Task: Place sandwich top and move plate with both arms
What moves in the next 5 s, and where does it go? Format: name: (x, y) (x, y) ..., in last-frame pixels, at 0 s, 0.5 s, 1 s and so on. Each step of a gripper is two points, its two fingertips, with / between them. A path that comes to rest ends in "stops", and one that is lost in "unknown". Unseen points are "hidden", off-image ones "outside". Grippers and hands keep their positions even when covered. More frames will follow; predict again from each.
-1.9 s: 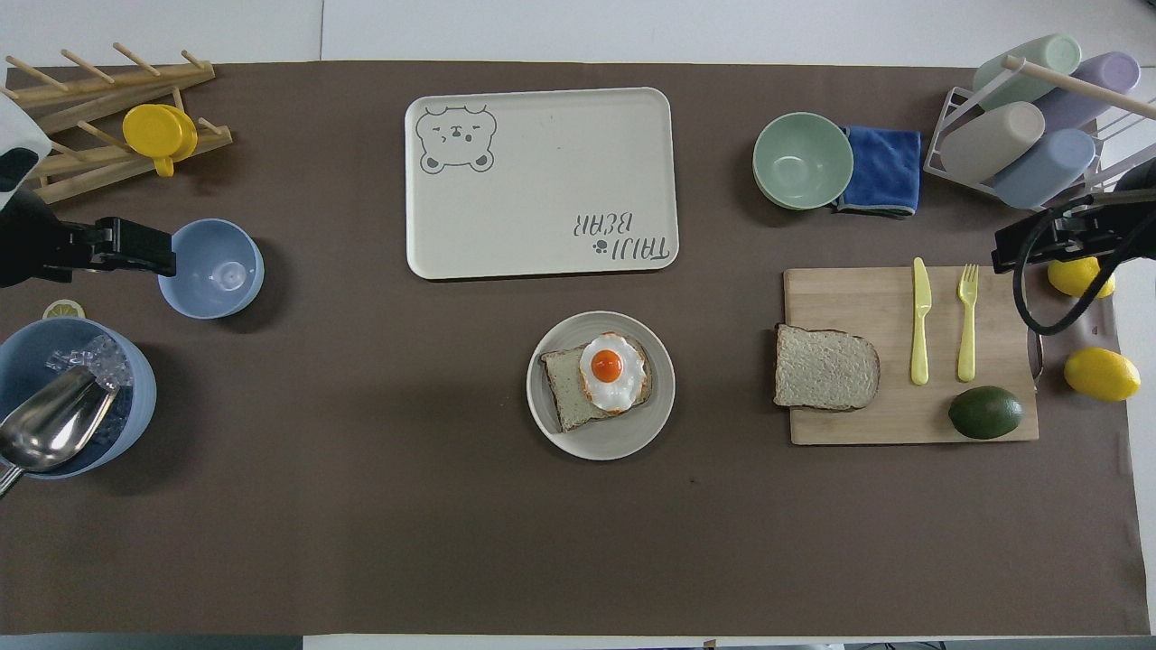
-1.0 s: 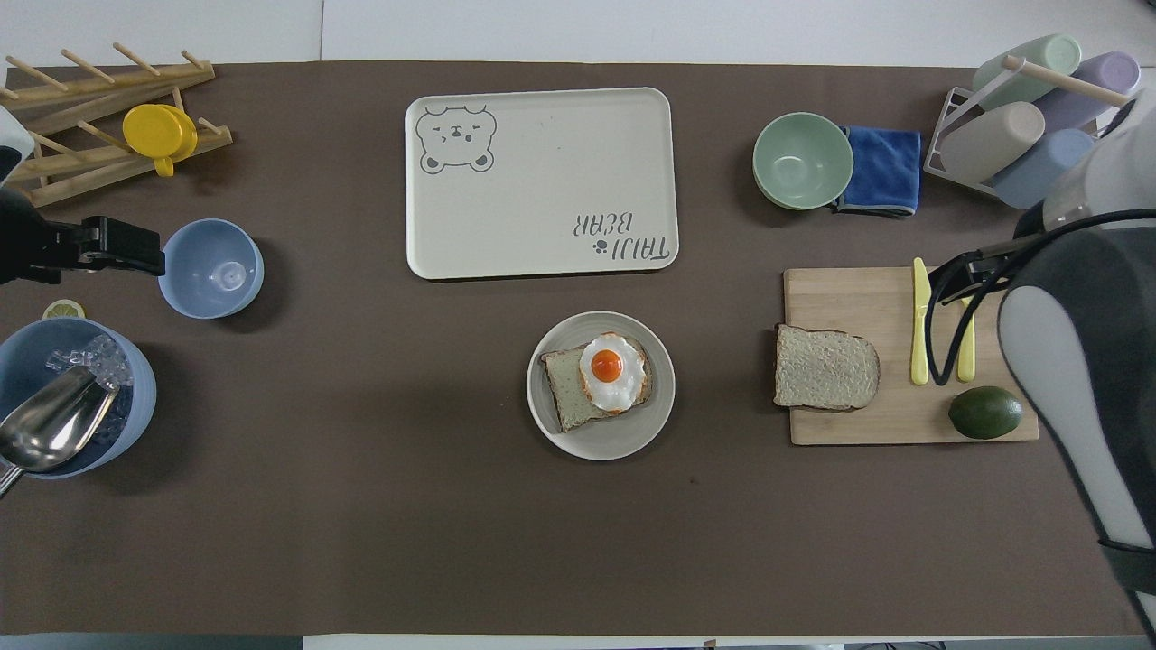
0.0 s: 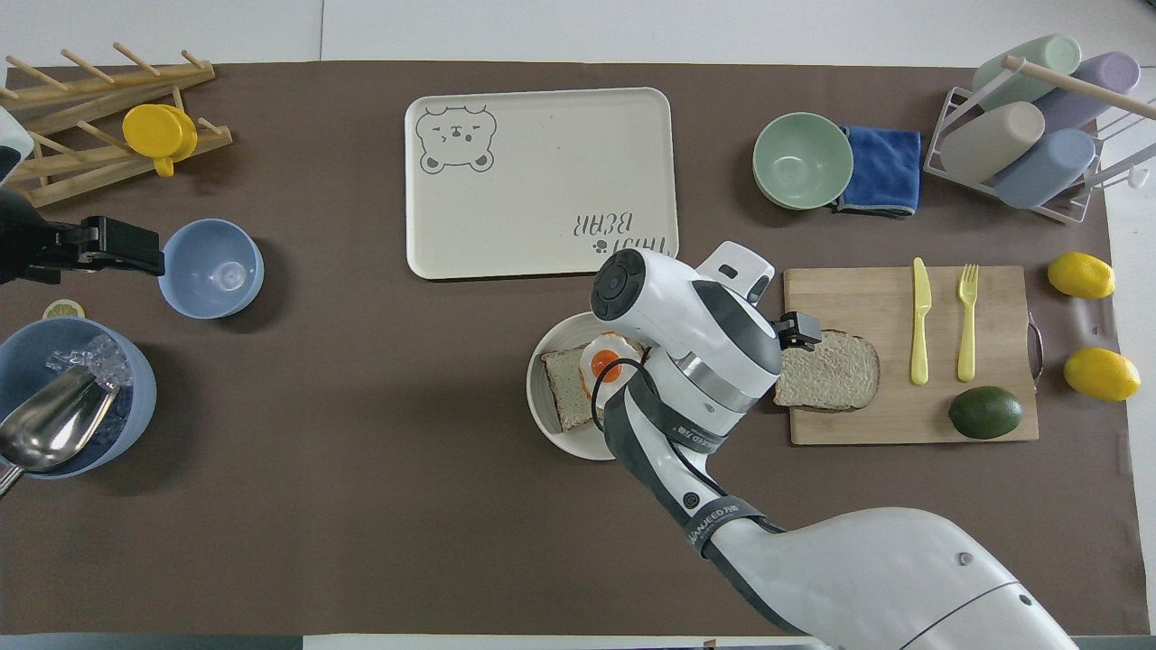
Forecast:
plain bread slice: (825, 368) (825, 368) (825, 368) (827, 368) (833, 368) (835, 364) (806, 381) (755, 406) (663, 406) (621, 393) (623, 382)
robot's right gripper: (807, 341)/(745, 354) (809, 348)/(749, 361) (818, 351)/(758, 365) (816, 355)/(771, 366) (813, 359)/(778, 367) (806, 357)/(798, 359) (769, 371)/(764, 373) (712, 407)/(706, 409) (601, 418)/(596, 421) (606, 385)/(601, 387) (589, 380)/(584, 381)

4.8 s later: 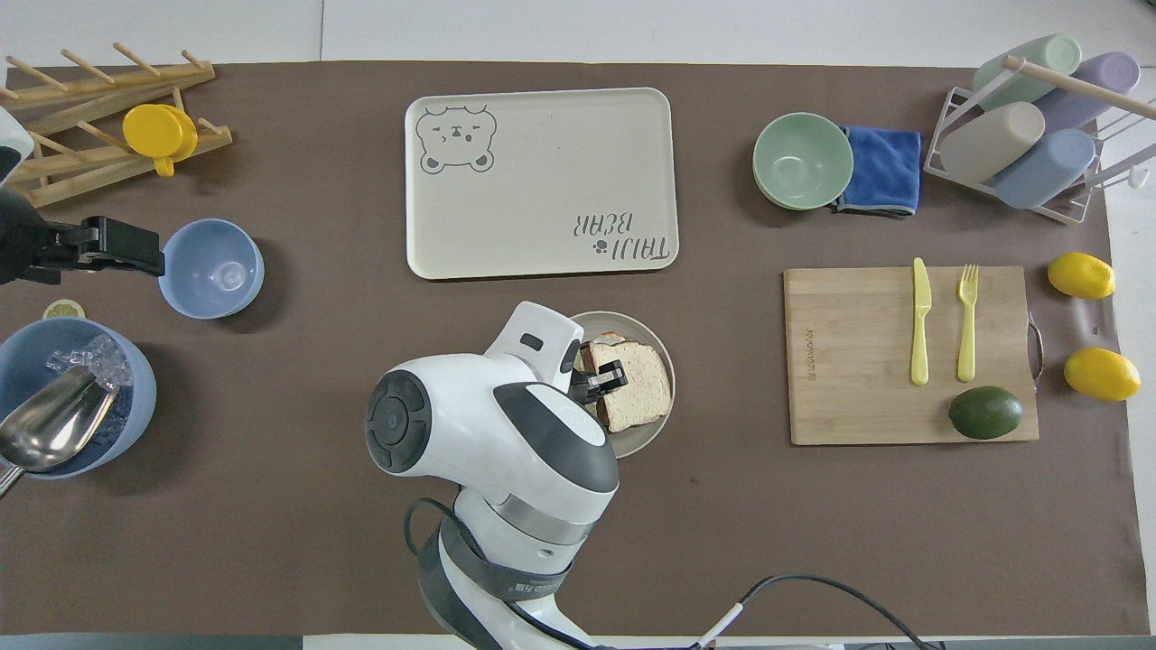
plain bread slice: (627, 385) (618, 380) (598, 377) stops
robot's left gripper: (152, 261)/(52, 270) (152, 261)/(52, 270) (152, 261)/(52, 270) (152, 261)/(52, 270) (152, 261)/(52, 270) (155, 262)/(55, 271) (178, 276)/(78, 281) (256, 280)/(169, 287) (380, 286)/(302, 290) (476, 295)/(405, 297) (518, 340)/(453, 340)
robot's right gripper: (606, 383)/(601, 385) (578, 377)/(573, 379) (559, 381)/(554, 382) (567, 375)/(562, 376) (567, 383)/(533, 390) (601, 345)/(531, 358) (795, 303)/(709, 306) (1022, 309)/(927, 322) (1043, 333)/(947, 344) (1067, 327)/(971, 333) (1104, 324)/(1007, 326)

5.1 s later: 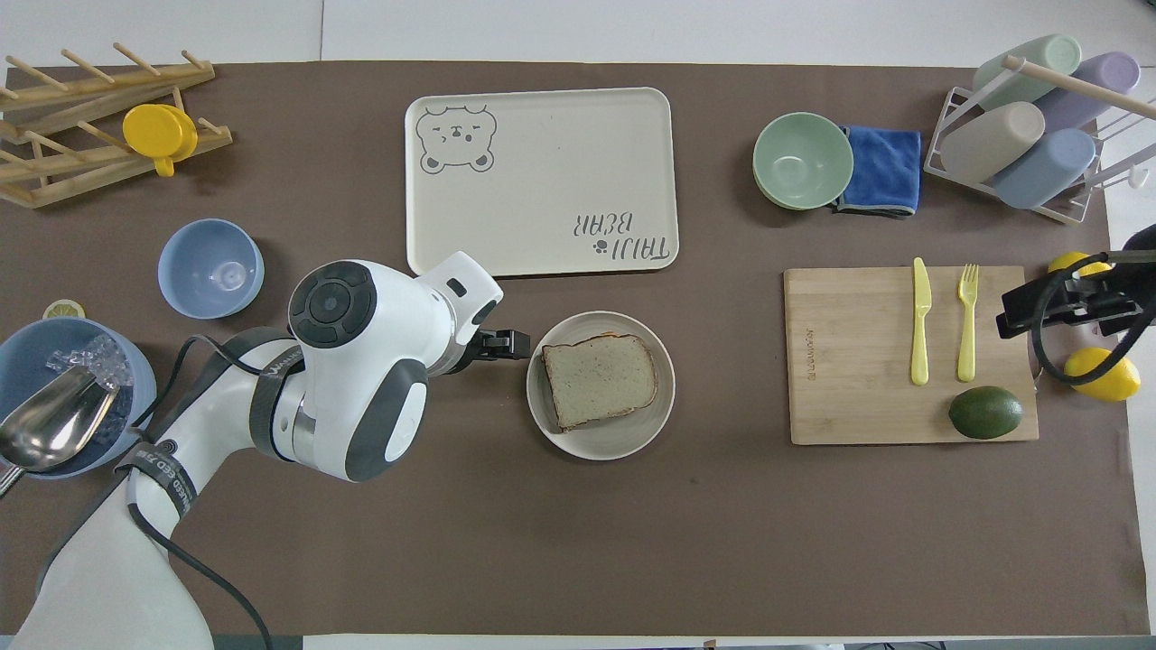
plain bread slice: (598, 379) (598, 379) (598, 379) (598, 380) (602, 388) (605, 385) (575, 319) (533, 241) (536, 187) (534, 155) (531, 159)
round white plate: (600, 385) (600, 385) (600, 385) (600, 385) (602, 392) (603, 390) (573, 325) (533, 252) (538, 200) (536, 164) (533, 167)
bread slice with fried egg: hidden hidden hidden hidden hidden hidden (564, 303) (533, 249) (536, 196) (534, 163) (531, 165)
robot's left gripper: (515, 346)/(452, 347) (536, 367)/(475, 368) (544, 379)/(499, 379) (546, 390)/(509, 389) (536, 390)/(532, 390) (537, 389)/(534, 389) (504, 335)/(501, 336) (458, 264)/(455, 265) (469, 213)/(466, 214) (474, 188)/(472, 190) (476, 194)/(474, 195)
robot's right gripper: (1103, 324)/(1006, 326) (1121, 310)/(1024, 310) (1124, 305)/(1027, 303) (1130, 302)/(1030, 301) stops

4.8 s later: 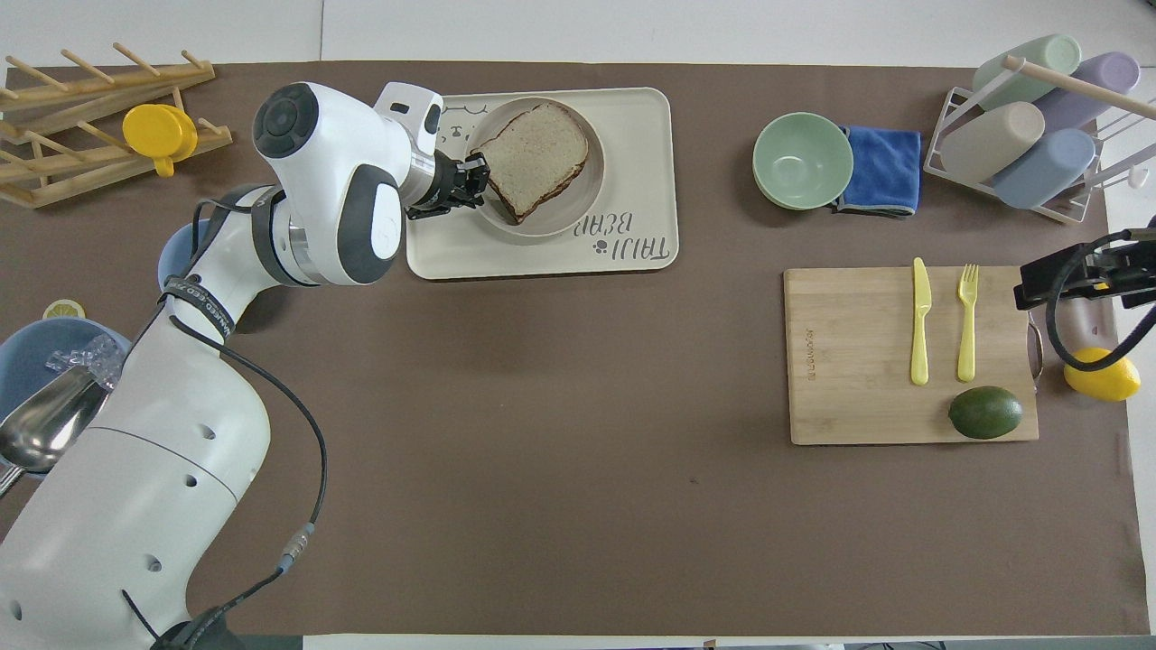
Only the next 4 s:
robot's left gripper: (477, 194)/(475, 196) (485, 191)/(458, 208) (438, 162)/(381, 192) (319, 138)/(251, 170) (243, 156)/(160, 182) (144, 237)/(49, 252) (197, 278)/(101, 281) (167, 263)/(66, 270) (159, 262)/(59, 271)

